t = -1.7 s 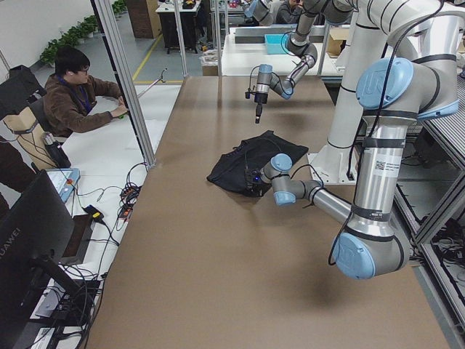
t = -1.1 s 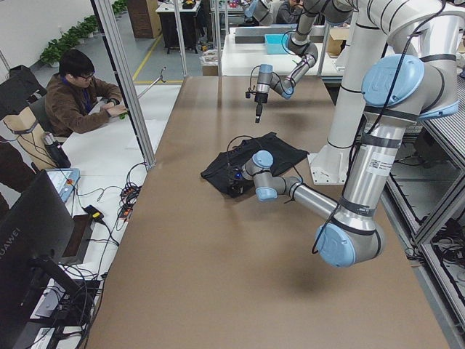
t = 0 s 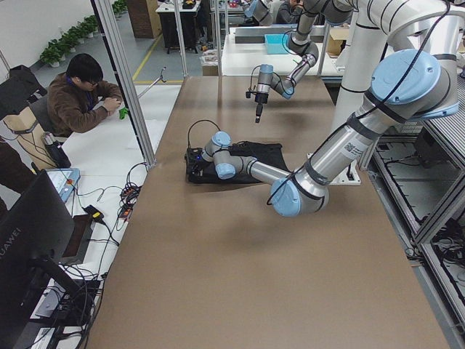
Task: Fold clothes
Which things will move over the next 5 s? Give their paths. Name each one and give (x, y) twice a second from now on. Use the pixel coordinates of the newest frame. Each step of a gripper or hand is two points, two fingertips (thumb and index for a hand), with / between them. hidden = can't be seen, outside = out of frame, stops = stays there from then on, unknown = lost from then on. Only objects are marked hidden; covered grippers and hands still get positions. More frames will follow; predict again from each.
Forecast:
left gripper: (193, 175)/(195, 176) (188, 176)/(191, 177) (183, 176)/(186, 178) (182, 179)/(186, 181) (188, 186)/(193, 187) (192, 191)/(198, 192) (193, 193)/(200, 195) stops
right gripper: (256, 123)/(259, 123) (255, 123)/(258, 123) (254, 123)/(256, 124) (251, 127)/(254, 127) (245, 135)/(248, 136) (239, 143)/(242, 143) (234, 147)/(238, 147) (232, 148)/(235, 149) (229, 149)/(232, 150) (227, 149)/(229, 150) (225, 148)/(227, 149)
hand on the left: (116, 100)/(120, 103) (116, 100)/(120, 103) (116, 100)/(120, 103) (112, 97)/(115, 99) (101, 88)/(103, 86) (109, 95)/(112, 95) (117, 102)/(122, 104) (120, 105)/(125, 107) (122, 108)/(127, 109) stops

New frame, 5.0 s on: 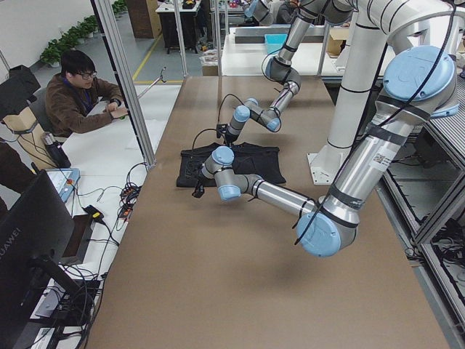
right gripper: (225, 148)/(227, 149) (221, 146)/(224, 147) (218, 144)/(221, 145) (215, 142)/(218, 143) (217, 143)/(220, 143) (220, 144)/(223, 144) (219, 143)/(222, 143) (217, 142)/(220, 142) (216, 141)/(219, 141) (221, 142)/(224, 142) (226, 142)/(229, 142)
hand on the left: (124, 109)/(129, 111) (124, 109)/(129, 111) (124, 109)/(129, 111) (124, 109)/(129, 111) (122, 107)/(127, 109) (120, 105)/(125, 107) (118, 103)/(123, 105) stops

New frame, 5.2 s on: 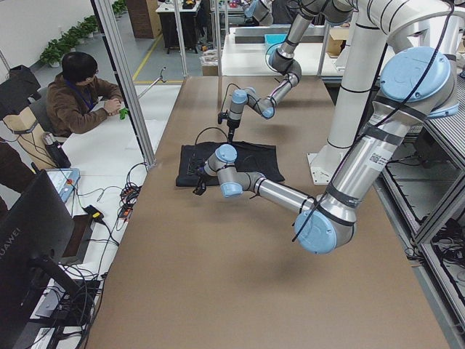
right gripper: (229, 142)/(231, 142) (234, 139)/(237, 139) (240, 133)/(243, 133) (247, 136)/(250, 136) (254, 138)/(256, 139) (258, 142)/(260, 143) (258, 145)/(261, 146) (259, 146)/(261, 147) stops
hand on the left: (116, 100)/(121, 103) (108, 96)/(113, 99) (103, 95)/(109, 98) (101, 99)/(107, 102) (99, 104)/(104, 106) (98, 106)/(103, 108) (99, 106)/(104, 108) (100, 105)/(105, 107) (101, 104)/(106, 106) (103, 103)/(108, 105) (106, 103)/(111, 105)
hand on the right: (111, 110)/(110, 114) (109, 102)/(106, 105) (108, 100)/(105, 103) (105, 102)/(105, 106) (101, 104)/(106, 109) (100, 105)/(106, 111) (100, 104)/(105, 109) (100, 102)/(102, 107) (100, 100)/(99, 104) (101, 100)/(100, 104) (103, 101)/(104, 105)

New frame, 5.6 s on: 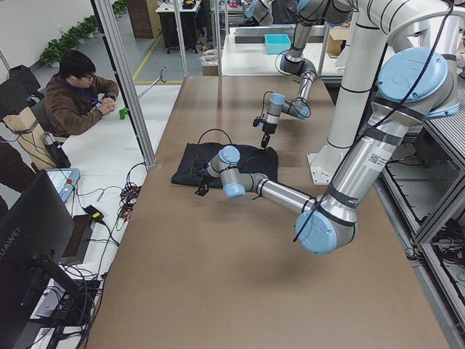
black T-shirt: (227, 167) (228, 168) (228, 168) (228, 168) (228, 168) (228, 168) (230, 166) (233, 163) (240, 161) (247, 158) (244, 157)
left gripper: (195, 193)/(202, 196) (224, 193)/(231, 196) (253, 193)/(260, 195) (273, 194)/(279, 195) (275, 195)/(280, 197) (278, 196)/(282, 199) (281, 187)/(285, 190) (286, 175)/(289, 177) (289, 169)/(291, 171) (291, 164)/(294, 166) (277, 160)/(280, 161)
right gripper: (262, 149)/(264, 150) (263, 148)/(265, 149) (263, 147)/(265, 148) (263, 146)/(265, 147) (263, 146)/(265, 146) (263, 145)/(265, 146) (265, 142)/(267, 143) (268, 138)/(270, 138) (274, 136)/(276, 136) (281, 134)/(283, 134) (273, 131)/(275, 131)
hand on the right: (105, 102)/(108, 107) (107, 102)/(111, 108) (110, 102)/(115, 109) (111, 102)/(117, 109) (112, 102)/(117, 108) (112, 102)/(118, 108) (113, 100)/(117, 106) stops

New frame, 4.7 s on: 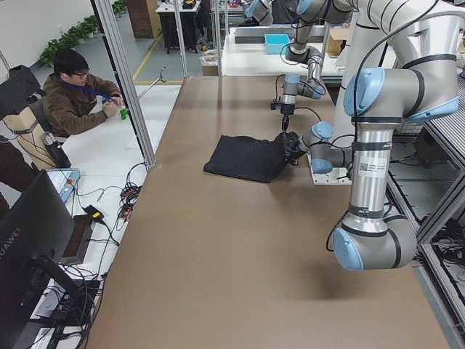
black T-shirt: (249, 157) (242, 157) (235, 157) (230, 157) stops
left gripper: (292, 163)/(295, 164) (270, 158)/(273, 160) (248, 154)/(251, 155) (232, 151)/(235, 152) (227, 151)/(230, 152) (224, 150)/(227, 151) (219, 152)/(222, 153) (210, 158)/(213, 158) (202, 163)/(205, 164) (199, 172)/(204, 173) (199, 172)/(203, 174)
right gripper: (283, 133)/(286, 133) (269, 130)/(271, 131) (254, 128)/(256, 128) (242, 126)/(244, 127) (235, 127)/(237, 128) (231, 130)/(234, 130) (232, 133)/(234, 134) (237, 137)/(239, 138) (239, 141)/(241, 141) (222, 138)/(225, 138) (209, 136)/(212, 136)

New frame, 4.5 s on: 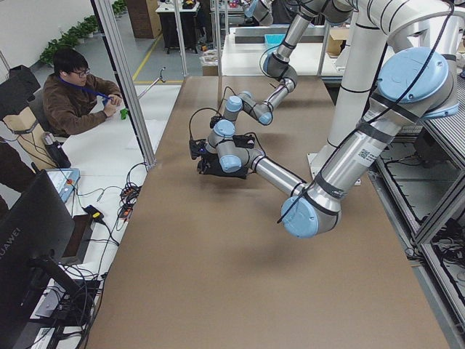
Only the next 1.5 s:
left gripper: (199, 172)/(203, 174) (199, 172)/(203, 174) (193, 178)/(199, 179) (177, 204)/(185, 205)
right gripper: (221, 137)/(224, 138) (208, 135)/(211, 136) (201, 127)/(203, 128) (206, 111)/(209, 111)

